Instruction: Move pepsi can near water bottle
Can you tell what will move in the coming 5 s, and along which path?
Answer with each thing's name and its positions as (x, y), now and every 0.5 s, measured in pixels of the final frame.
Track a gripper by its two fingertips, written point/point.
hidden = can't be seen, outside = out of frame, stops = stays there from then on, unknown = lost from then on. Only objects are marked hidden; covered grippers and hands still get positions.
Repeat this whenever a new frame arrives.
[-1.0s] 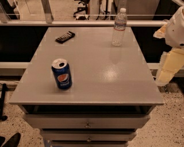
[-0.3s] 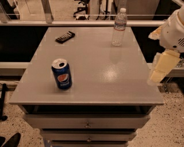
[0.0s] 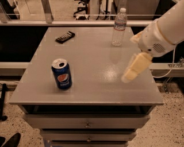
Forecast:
blue pepsi can: (62, 74) (62, 74) (62, 74) (62, 74) (62, 74) (65, 73) (78, 66) (94, 55) (99, 51) (111, 46) (127, 39)
robot gripper with yellow fingers: (124, 80)/(131, 40) (95, 76)/(107, 40) (76, 77)/(89, 45) (62, 80)/(74, 52) (47, 84)/(58, 60) (54, 76)/(63, 60) (68, 67)/(77, 55) (85, 57)/(94, 43) (90, 53)/(99, 39) (102, 48)/(112, 35) (118, 40)/(129, 28)

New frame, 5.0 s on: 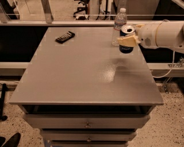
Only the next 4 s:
blue pepsi can: (127, 39) (134, 36) (135, 35) (135, 35) (134, 36) (132, 37) (131, 37) stops
robot gripper with yellow fingers: (118, 40)/(129, 28) (125, 36)/(135, 26) (127, 35)/(137, 26) (128, 35)/(137, 27) (126, 36)/(136, 28) (125, 36)/(134, 28) (124, 38)/(137, 28) (123, 41)/(141, 28) (130, 42)/(150, 26)

